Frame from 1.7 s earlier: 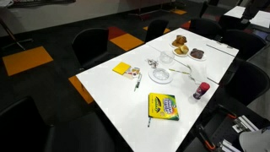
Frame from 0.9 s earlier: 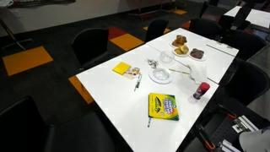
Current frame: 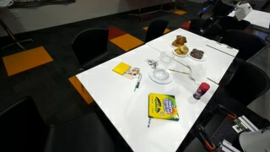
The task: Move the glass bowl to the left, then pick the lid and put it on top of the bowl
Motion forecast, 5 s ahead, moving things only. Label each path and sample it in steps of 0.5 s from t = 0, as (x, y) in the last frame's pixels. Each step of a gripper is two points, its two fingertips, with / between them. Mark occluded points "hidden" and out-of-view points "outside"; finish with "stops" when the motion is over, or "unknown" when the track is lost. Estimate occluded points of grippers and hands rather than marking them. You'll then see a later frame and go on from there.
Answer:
gripper: (206, 29)/(200, 34) (196, 34)/(192, 39) (195, 33)/(191, 39) (191, 36)/(188, 42) (185, 43)/(183, 50) (181, 43)/(182, 49) (181, 46)/(186, 51) (182, 48)/(187, 53) (178, 42)/(182, 49) (172, 43)/(176, 50) (173, 48)/(176, 56)

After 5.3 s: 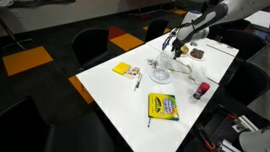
clear glass bowl: (166, 58) (166, 59) (165, 60) (163, 60) (158, 59) (157, 60) (162, 59) (161, 61) (157, 70) (148, 79) (147, 84)
gripper: (172, 51)/(175, 59) (172, 54)/(175, 61) (173, 58)/(174, 61) (171, 59)/(171, 60) (166, 56)/(167, 57) (167, 60)/(168, 60) (171, 62)/(172, 63) (170, 66)/(171, 66) (165, 72)/(166, 73) (155, 80)/(156, 81) (154, 89)/(155, 89)

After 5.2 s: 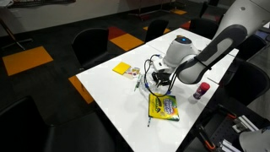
clear glass lid: (161, 74) (161, 74) (161, 74) (161, 74) (161, 74) (161, 74) (161, 74) (161, 74) (159, 74) (158, 74) (155, 73)
gripper: (156, 86)/(157, 86) (157, 86)/(158, 86) (154, 86)/(158, 88) (150, 78)/(159, 84) (158, 66)/(168, 74) (164, 62)/(173, 69) (159, 64)/(168, 71) (158, 68)/(165, 74) (159, 69)/(162, 72) (159, 69)/(161, 70) (155, 69)/(156, 70)

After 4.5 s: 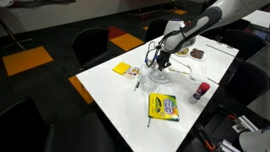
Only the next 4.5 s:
clear glass bowl: (149, 84) (149, 84) (149, 84) (149, 84) (149, 84) (149, 84) (149, 84) (152, 83) (155, 83) (157, 84)
clear glass lid: (158, 74) (155, 73) (154, 68) (152, 71) (148, 79) (149, 81) (149, 81) (152, 81) (155, 81) (158, 81)
gripper: (159, 69)/(161, 70) (155, 68)/(156, 69) (154, 62)/(156, 63) (152, 63)/(153, 64) (147, 72)/(149, 74) (148, 77)/(150, 78) (148, 76)/(150, 77) (151, 76)/(153, 77) (155, 75)/(157, 76) (157, 76)/(161, 78)

